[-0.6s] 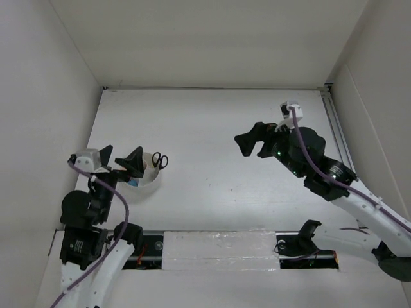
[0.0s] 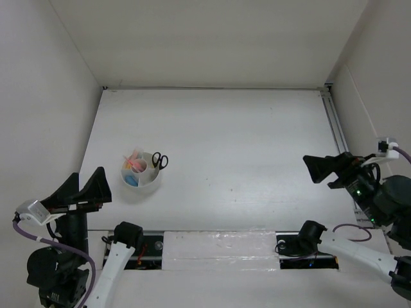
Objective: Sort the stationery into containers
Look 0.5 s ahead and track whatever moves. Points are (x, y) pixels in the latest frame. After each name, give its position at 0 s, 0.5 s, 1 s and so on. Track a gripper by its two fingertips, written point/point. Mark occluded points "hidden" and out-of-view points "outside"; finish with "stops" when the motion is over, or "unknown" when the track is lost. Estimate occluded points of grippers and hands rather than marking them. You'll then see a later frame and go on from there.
robot's left gripper: (76, 171)/(100, 166) (70, 178)/(95, 170)

